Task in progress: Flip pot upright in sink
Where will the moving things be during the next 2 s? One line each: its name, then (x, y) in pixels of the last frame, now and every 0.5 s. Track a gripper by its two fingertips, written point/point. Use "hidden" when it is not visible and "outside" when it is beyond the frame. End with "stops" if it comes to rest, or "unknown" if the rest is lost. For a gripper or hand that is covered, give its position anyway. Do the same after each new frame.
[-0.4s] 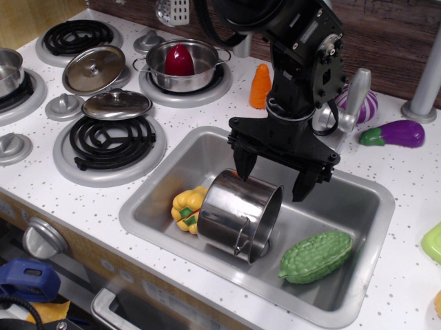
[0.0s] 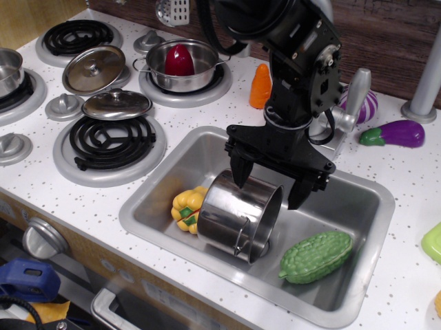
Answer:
tall steel pot: (240, 215) (240, 215) (239, 215) (235, 213) (233, 210)
black robot gripper: (240, 188)/(291, 209) (239, 190)/(282, 220) (229, 187)/(265, 224) (226, 183)/(258, 219) (216, 177)/(249, 211)

